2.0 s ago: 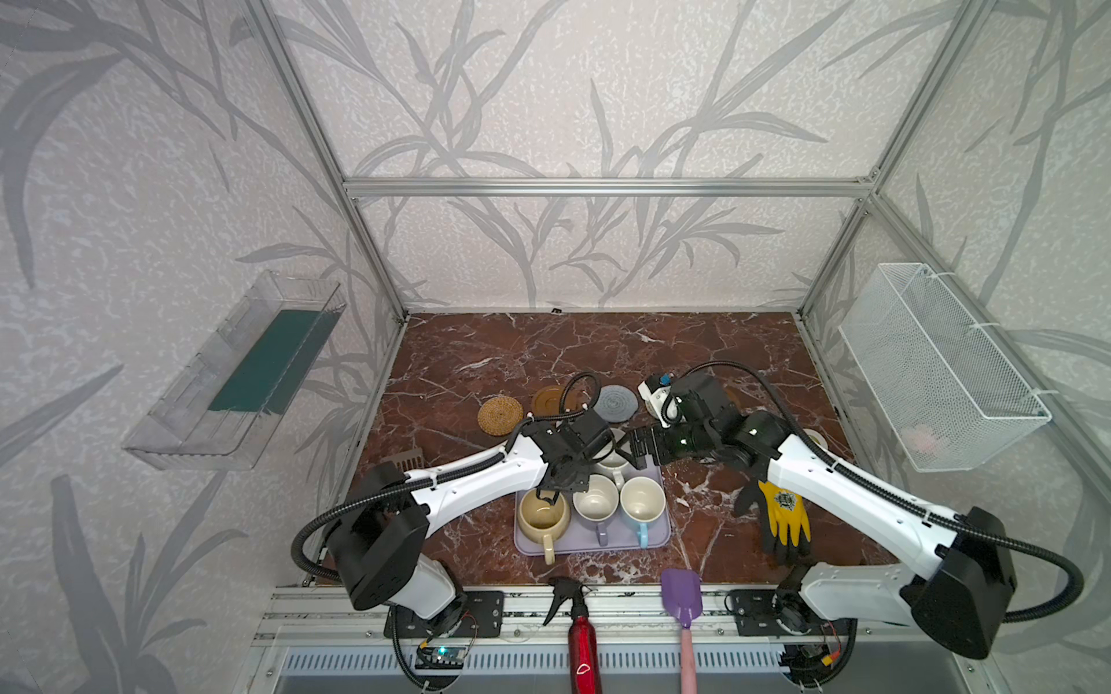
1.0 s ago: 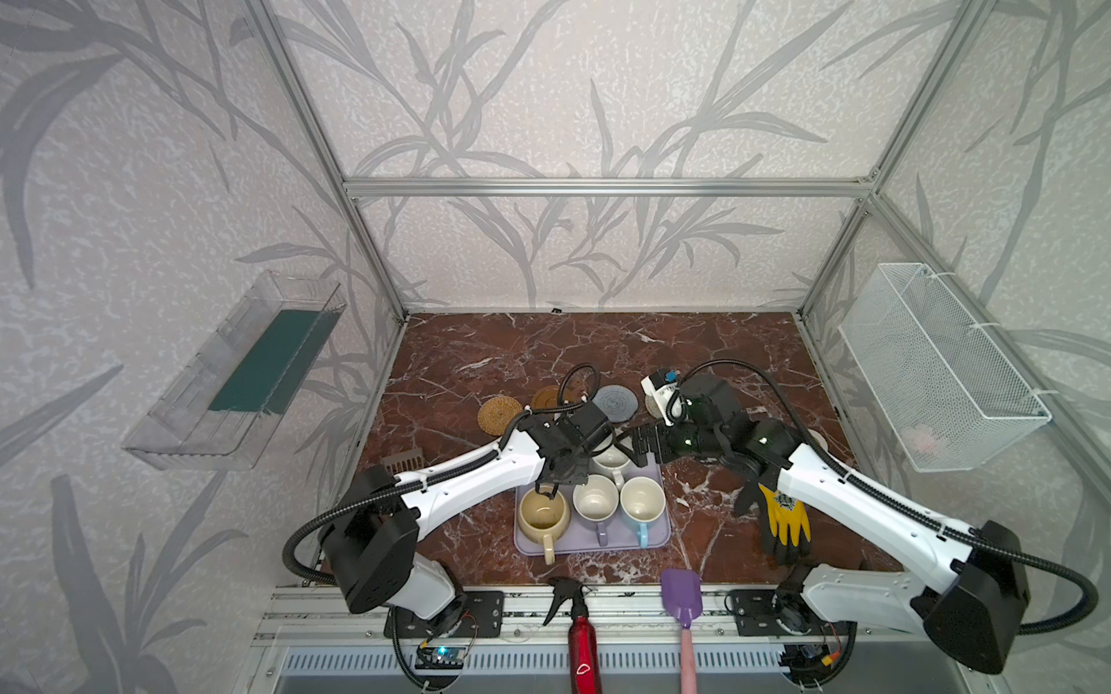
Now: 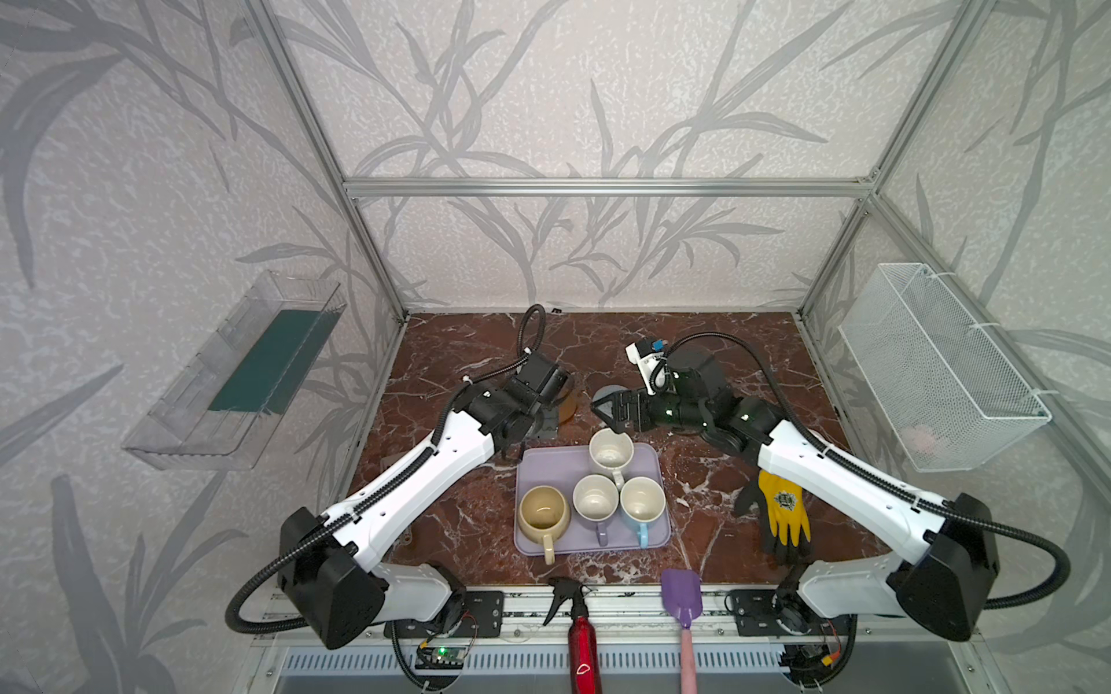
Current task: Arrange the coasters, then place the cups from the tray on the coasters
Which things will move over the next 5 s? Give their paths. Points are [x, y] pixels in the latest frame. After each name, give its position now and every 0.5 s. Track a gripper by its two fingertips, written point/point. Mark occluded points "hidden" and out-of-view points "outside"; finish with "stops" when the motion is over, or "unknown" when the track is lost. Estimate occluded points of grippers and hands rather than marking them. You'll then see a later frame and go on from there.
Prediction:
robot's left gripper: [533, 419]/[540, 419] [517, 416]/[524, 416] [497, 413]/[504, 412] [495, 419]/[501, 418] [496, 425]/[502, 424] [495, 421]/[501, 420] [494, 422]/[500, 421] [483, 422]/[506, 418] [464, 414]/[509, 403] [495, 408]/[538, 396] [546, 444]/[583, 434]
robot's right gripper: [592, 408]/[625, 399] [566, 412]/[601, 402] [534, 409]/[569, 397] [525, 414]/[560, 402] [521, 421]/[556, 409] [522, 422]/[556, 410] [522, 423]/[556, 410] [523, 424]/[557, 411] [533, 424]/[568, 410] [582, 434]/[621, 416] [614, 465]/[647, 449]

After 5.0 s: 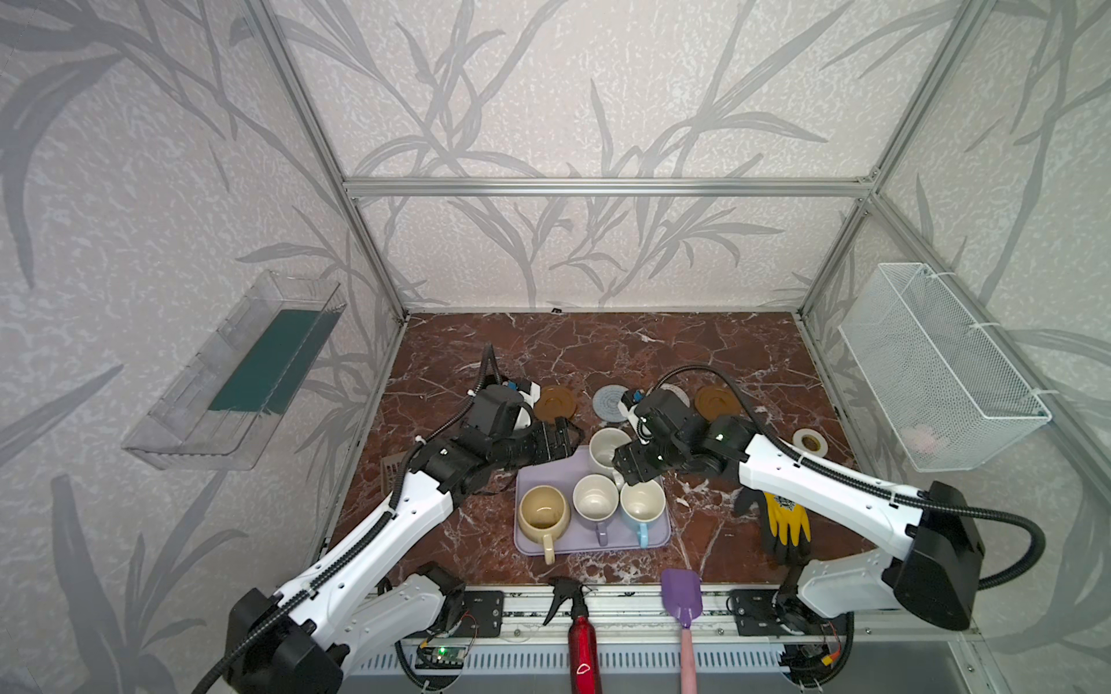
white mug: [611, 455] [611, 455] [611, 455] [609, 455] [608, 455] [608, 454] [609, 453] [611, 448] [611, 435] [588, 399] [562, 385]
robot's left gripper: [546, 445]/[583, 435] [555, 449]/[590, 436] [560, 448]/[593, 434] [562, 449]/[595, 435] [564, 452]/[596, 437] [566, 451]/[597, 436] [570, 446]/[598, 429] [570, 445]/[597, 428] [565, 424]/[594, 406] [537, 402]/[564, 377] [517, 393]/[545, 367]
robot's right gripper: [614, 465]/[646, 449] [610, 472]/[635, 459] [611, 475]/[632, 465] [611, 476]/[632, 465] [611, 476]/[629, 467] [617, 476]/[627, 471] [621, 473]/[629, 469] [622, 469]/[630, 465] [622, 459]/[630, 455] [598, 422]/[606, 419] [568, 406]/[576, 404]

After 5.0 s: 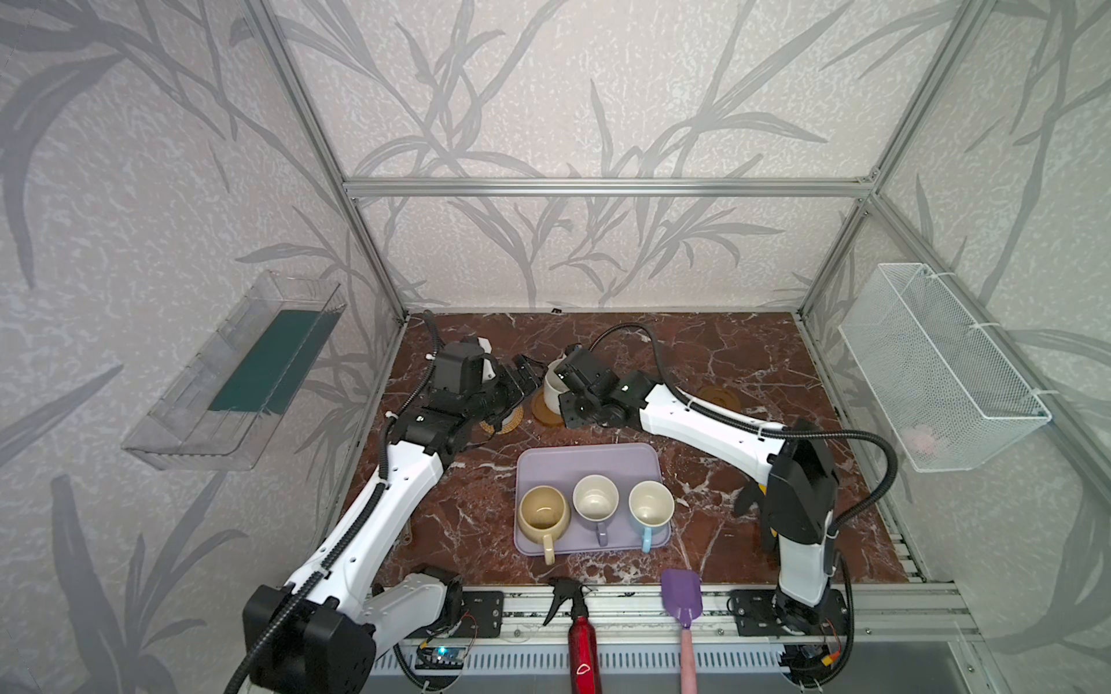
robot's left gripper: [517, 393]/[545, 367] [493, 393]/[521, 367] [494, 398]/[522, 372] [494, 400]/[518, 374] [502, 403]/[522, 377] [500, 405]/[521, 379] [499, 404]/[520, 378] [496, 422]/[521, 397] [504, 461]/[547, 444] [514, 510]/[561, 500] [520, 525]/[569, 521]
robot's right gripper: [568, 406]/[576, 404] [549, 406]/[557, 403] [545, 403]/[553, 400] [547, 408]/[554, 405] [549, 409]/[557, 407] [547, 411]/[559, 409] [544, 415]/[560, 411] [543, 419]/[571, 412] [569, 418]/[610, 406] [615, 460]/[656, 439] [620, 490]/[658, 466]

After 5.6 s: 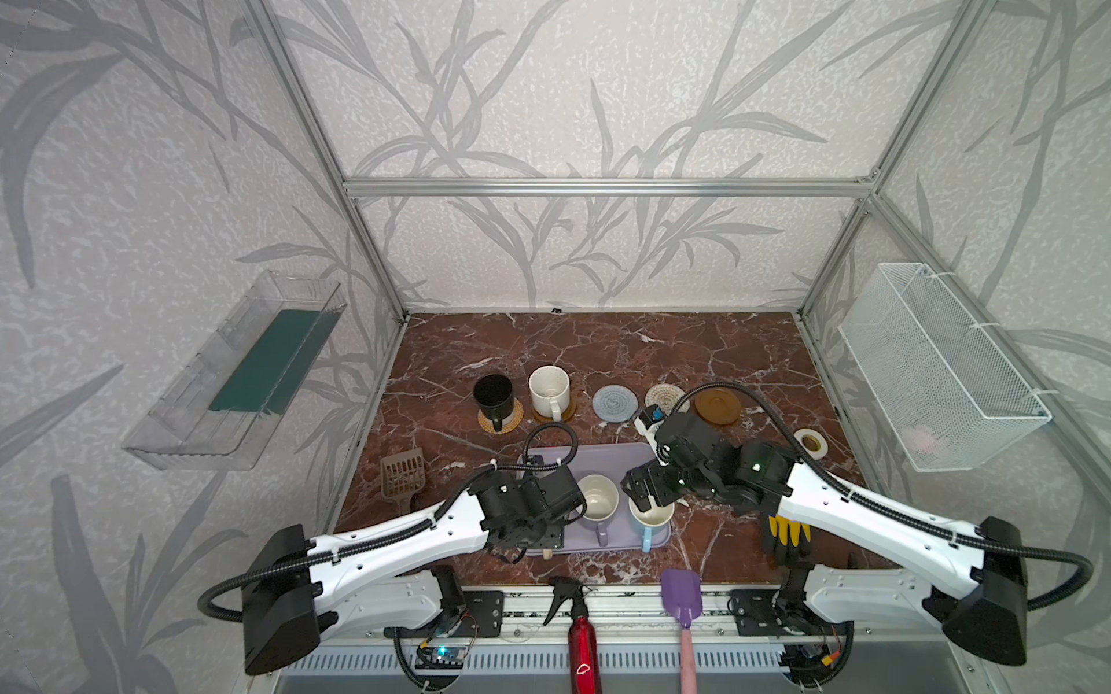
robot's left gripper: [523, 532]/[555, 531] [526, 534]/[544, 534] [532, 530]/[540, 530] [533, 520]/[542, 520] [529, 503]/[538, 502] [544, 468]/[553, 468] [563, 439]/[571, 440] [587, 409]/[595, 410] [597, 411]/[604, 412] [606, 410]/[613, 410] [608, 409]/[615, 409]
robot's right gripper: [623, 486]/[663, 466] [615, 489]/[653, 469] [612, 488]/[650, 468] [610, 486]/[648, 466] [602, 477]/[639, 460] [603, 442]/[639, 434] [620, 415]/[656, 414] [639, 388]/[674, 392] [639, 390]/[673, 395] [648, 401]/[682, 408] [656, 407]/[690, 416]

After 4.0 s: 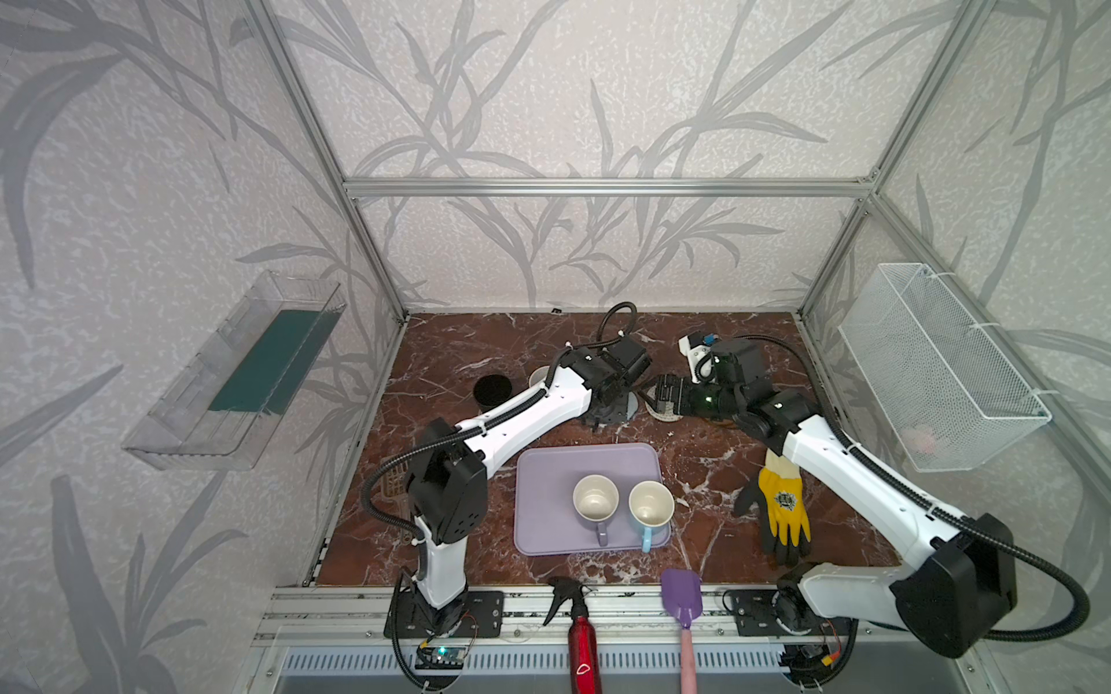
robot's left gripper: [597, 411]/[604, 412] [606, 410]/[613, 410] [608, 409]/[615, 409] [610, 408]/[617, 408] [613, 410]/[620, 410] [616, 412]/[623, 412] [616, 415]/[623, 415] [615, 416]/[623, 415] [608, 413]/[631, 412] [596, 398]/[640, 391] [573, 408]/[616, 397]
robot's right gripper: [639, 390]/[673, 395] [648, 401]/[682, 408] [656, 407]/[690, 416] [659, 413]/[693, 423] [659, 416]/[694, 425] [659, 417]/[693, 426] [660, 416]/[694, 425] [659, 417]/[692, 426] [659, 418]/[692, 427] [658, 447]/[695, 445] [635, 497]/[673, 472]

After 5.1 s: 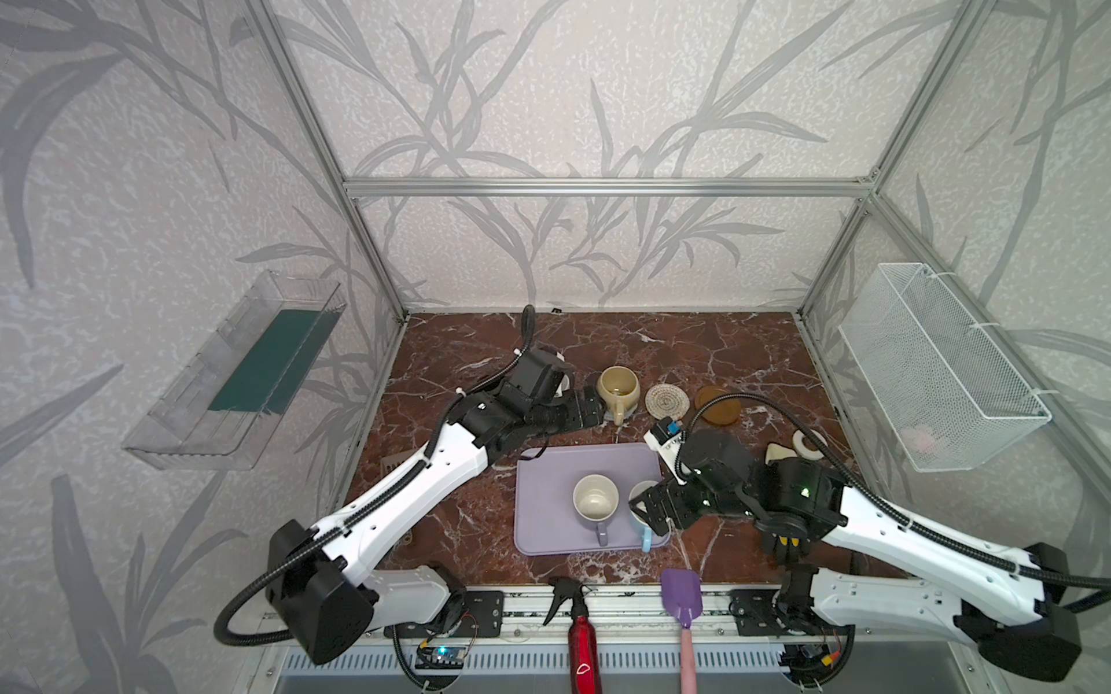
lavender mug: [595, 503] [595, 503] [595, 503] [595, 503] [595, 502] [590, 499] [580, 497] [571, 494] [577, 475] [591, 449] [620, 423]
robot's left gripper: [563, 418]/[605, 407] [538, 455]/[579, 440] [530, 478]/[568, 460] [526, 487]/[563, 468] [518, 494]/[556, 472] [524, 499]/[558, 474] [521, 493]/[553, 467] [524, 480]/[553, 454] [526, 472]/[554, 445] [533, 440]/[561, 415] [563, 415]/[598, 396]
robot's right gripper: [631, 506]/[667, 480] [601, 535]/[631, 507] [589, 543]/[613, 525] [587, 542]/[608, 528] [588, 537]/[606, 526] [591, 533]/[603, 525] [589, 526]/[596, 521] [584, 522]/[591, 517] [580, 514]/[587, 509] [591, 483]/[598, 480] [631, 444]/[639, 441]

